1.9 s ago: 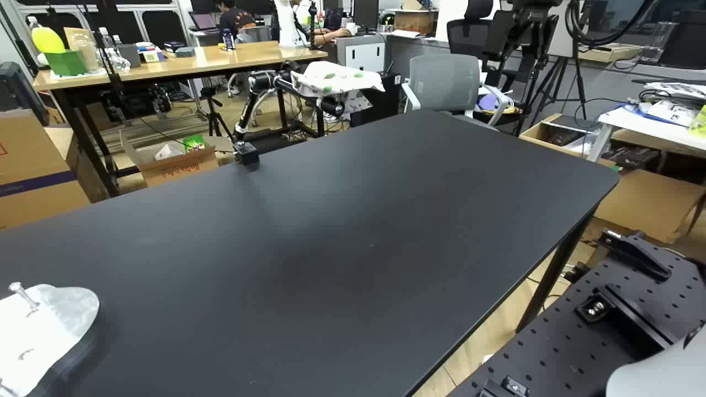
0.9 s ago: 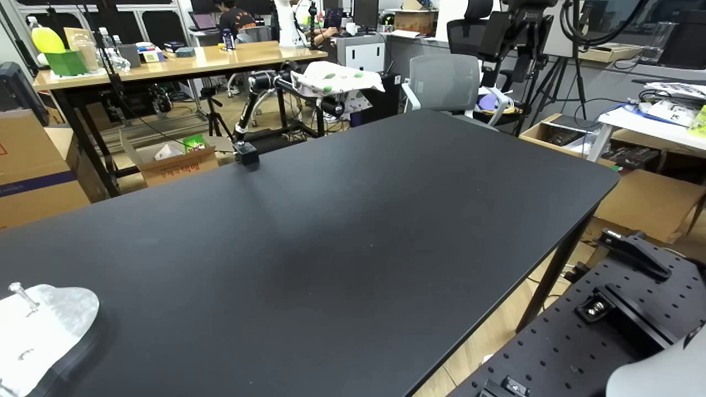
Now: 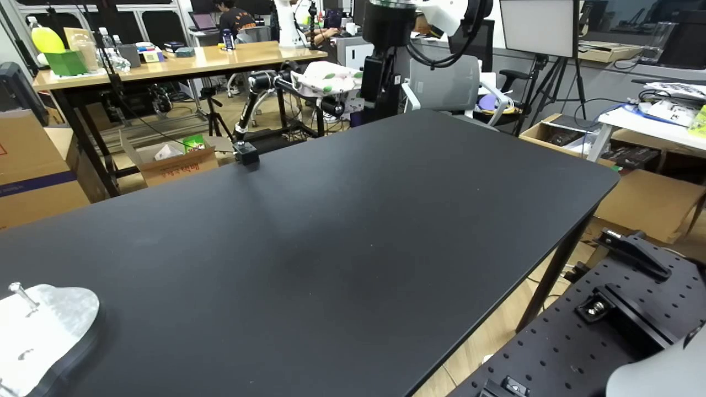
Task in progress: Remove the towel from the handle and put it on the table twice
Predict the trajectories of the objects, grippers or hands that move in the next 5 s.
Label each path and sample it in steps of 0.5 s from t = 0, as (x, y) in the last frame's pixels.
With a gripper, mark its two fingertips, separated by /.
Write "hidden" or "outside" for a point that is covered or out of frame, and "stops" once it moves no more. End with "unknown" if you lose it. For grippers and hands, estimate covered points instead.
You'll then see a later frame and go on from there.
white leaf-patterned towel: (340, 84) (335, 86) (335, 85) (344, 80) (395, 84) (437, 106) (451, 133) (428, 157) (414, 172) stops
gripper: (379, 100)/(370, 118) (353, 85)/(350, 100) (351, 85)/(350, 90) (361, 72)/(361, 73) (405, 67)/(405, 67) (472, 79)/(471, 79) (457, 118)/(457, 118) (425, 150)/(423, 153) (424, 147)/(421, 153) (424, 145)/(419, 155) (423, 130)/(414, 151)

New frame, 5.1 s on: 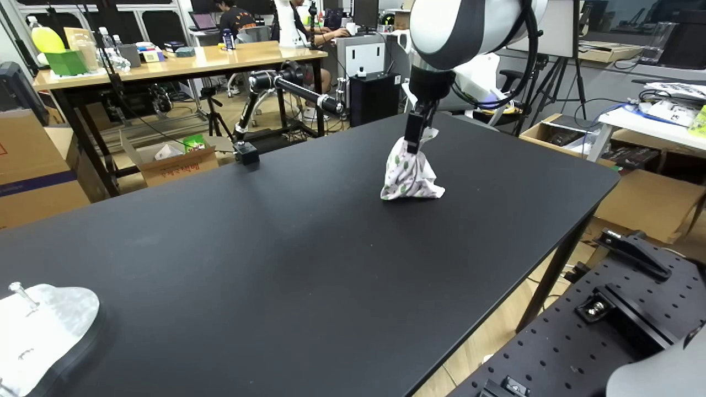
white leaf-patterned towel: (410, 171) (417, 196) (417, 198) (416, 198) (414, 198) (407, 187) (379, 143) (345, 95) (328, 66) (330, 56) (339, 71)
gripper: (424, 128)/(413, 151) (416, 134)/(391, 151) (414, 138)/(384, 151) (416, 169)/(391, 182) (401, 175)/(391, 181) (391, 161)/(391, 161) (376, 113)/(375, 113) (336, 48)/(335, 48) (299, 11)/(299, 12) (304, 7)/(303, 7) (338, 35)/(337, 35)

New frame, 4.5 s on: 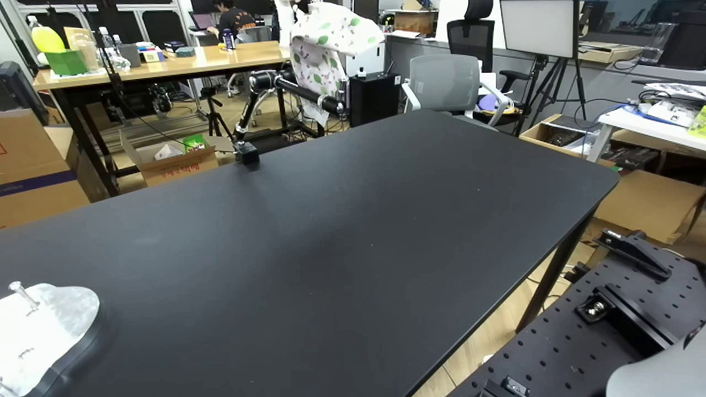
white leaf-patterned towel: (330, 55) (340, 73) (350, 90) (355, 105) (350, 112) (347, 118) stops
gripper: (304, 7)/(304, 8) (341, 37)/(341, 37) (351, 56)/(350, 56) (327, 64)/(327, 64) (330, 66)/(324, 73) (331, 48)/(311, 72) (322, 28)/(293, 58) (322, 28)/(293, 58) (344, 47)/(311, 74) (339, 52)/(303, 71) (341, 59)/(305, 75)

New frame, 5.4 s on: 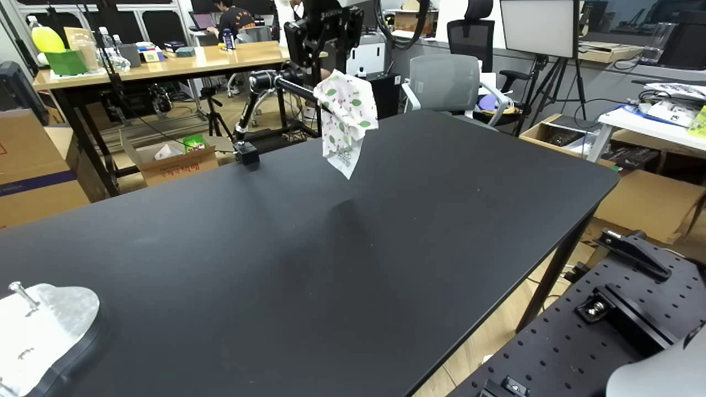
white leaf-patterned towel: (346, 118) (347, 119) (345, 116) (332, 101) (330, 93) (335, 109) (326, 127) (307, 155) (274, 197) (263, 213) (263, 214)
gripper: (339, 72)/(313, 84) (339, 76)/(330, 80) (328, 75)/(326, 76) (313, 60)/(311, 61) (314, 55)/(311, 57) (314, 85)/(312, 87) (298, 114)/(297, 116) (280, 145)/(279, 147) (256, 179)/(254, 182) (253, 185)/(251, 191) (243, 164)/(232, 187)

